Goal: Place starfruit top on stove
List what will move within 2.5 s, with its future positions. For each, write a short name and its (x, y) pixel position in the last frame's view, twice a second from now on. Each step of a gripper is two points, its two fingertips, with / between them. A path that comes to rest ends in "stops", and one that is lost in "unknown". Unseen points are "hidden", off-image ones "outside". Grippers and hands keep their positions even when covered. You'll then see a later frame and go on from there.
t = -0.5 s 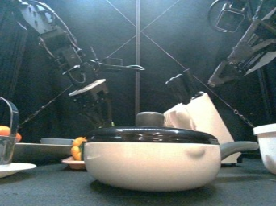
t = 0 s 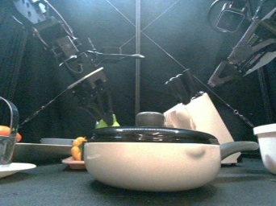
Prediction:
green starfruit: (107, 126) (98, 115) (59, 125) (35, 134) (36, 134) (39, 134)
left gripper: (110, 125)/(103, 123) (100, 113)/(93, 111) (62, 122)/(54, 120) (41, 130)/(32, 128) (53, 122)/(44, 122) (65, 114)/(56, 115)

